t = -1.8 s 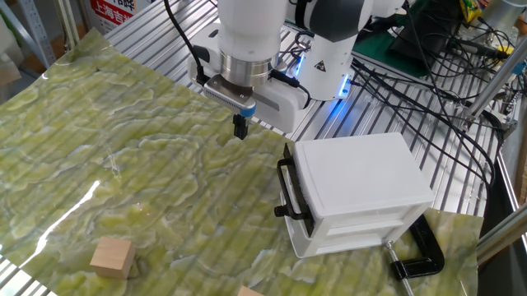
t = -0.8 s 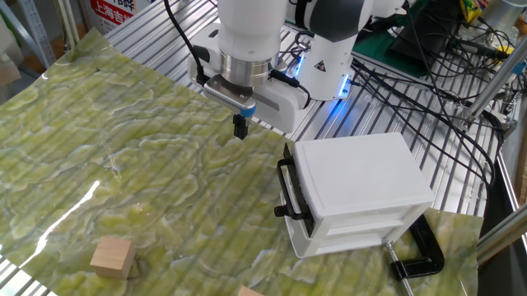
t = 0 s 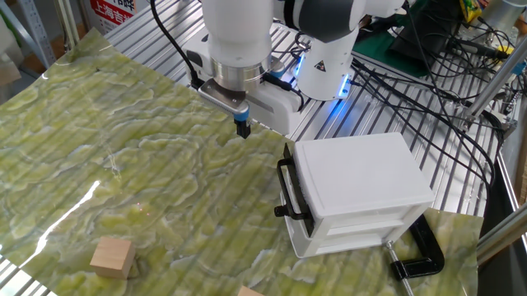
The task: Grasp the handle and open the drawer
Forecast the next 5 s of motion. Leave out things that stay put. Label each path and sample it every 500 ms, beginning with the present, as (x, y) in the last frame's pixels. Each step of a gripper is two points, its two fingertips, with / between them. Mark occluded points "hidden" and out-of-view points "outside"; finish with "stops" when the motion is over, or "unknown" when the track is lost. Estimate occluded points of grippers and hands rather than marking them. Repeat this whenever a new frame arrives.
gripper: (243, 134)/(243, 134) (243, 134)/(243, 134) (244, 134)/(244, 134) (245, 134)/(245, 134) (246, 134)/(246, 134) (243, 135)/(243, 135) (236, 142)/(236, 142) (236, 146)/(236, 146) (241, 146)/(241, 146) (246, 147)/(246, 147) (258, 152)/(258, 152)

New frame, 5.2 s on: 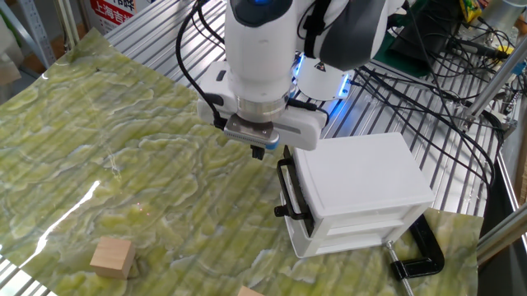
gripper: (258, 156)/(258, 156) (258, 157)/(258, 157) (258, 156)/(258, 156) (259, 156)/(259, 156) (260, 156)/(260, 156) (260, 156)/(260, 156) (260, 156)/(260, 156) (244, 153)/(285, 166) (258, 171)/(298, 184) (251, 174)/(292, 187) (246, 176)/(287, 188)

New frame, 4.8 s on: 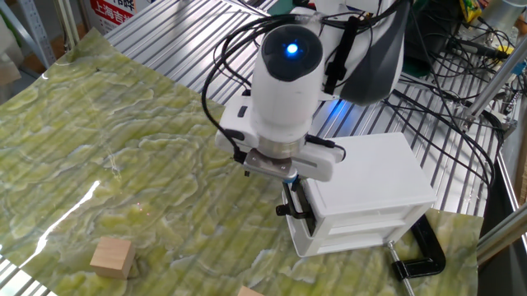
white drawer with black handle: (357, 183) (357, 183) (357, 183) (357, 183) (357, 183) (357, 183) (354, 183) (348, 183) (338, 185) (328, 186) (318, 187)
gripper: (250, 174)/(291, 187) (248, 175)/(288, 187) (250, 175)/(290, 187) (251, 175)/(291, 187) (250, 176)/(289, 188) (250, 176)/(289, 188) (249, 176)/(288, 188) (243, 177)/(281, 190) (234, 177)/(273, 191) (223, 178)/(262, 191) (213, 177)/(252, 190)

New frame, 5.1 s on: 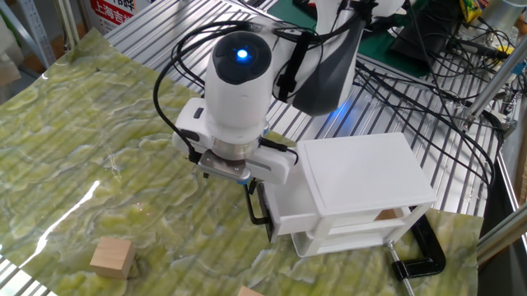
white drawer with black handle: (316, 187) (315, 187) (314, 188) (312, 189) (307, 189) (300, 190) (290, 192) stops
gripper: (210, 176)/(249, 190) (208, 176)/(248, 190) (208, 175)/(247, 191) (208, 175)/(246, 191) (201, 176)/(239, 193) (196, 178)/(234, 195) (179, 179)/(218, 197) (177, 178)/(216, 196) (184, 174)/(223, 192) (184, 156)/(225, 176) (185, 131)/(226, 152)

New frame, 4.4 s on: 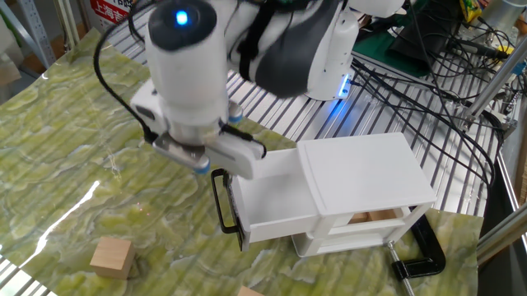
gripper: (185, 165)/(224, 184) (184, 140)/(225, 161) (190, 129)/(231, 150) (209, 116)/(248, 136) (211, 115)/(250, 135) (211, 115)/(250, 135) (211, 115)/(250, 135) (248, 102)/(248, 102) (258, 95)/(258, 95) (258, 96)/(258, 96) (253, 104)/(253, 104)

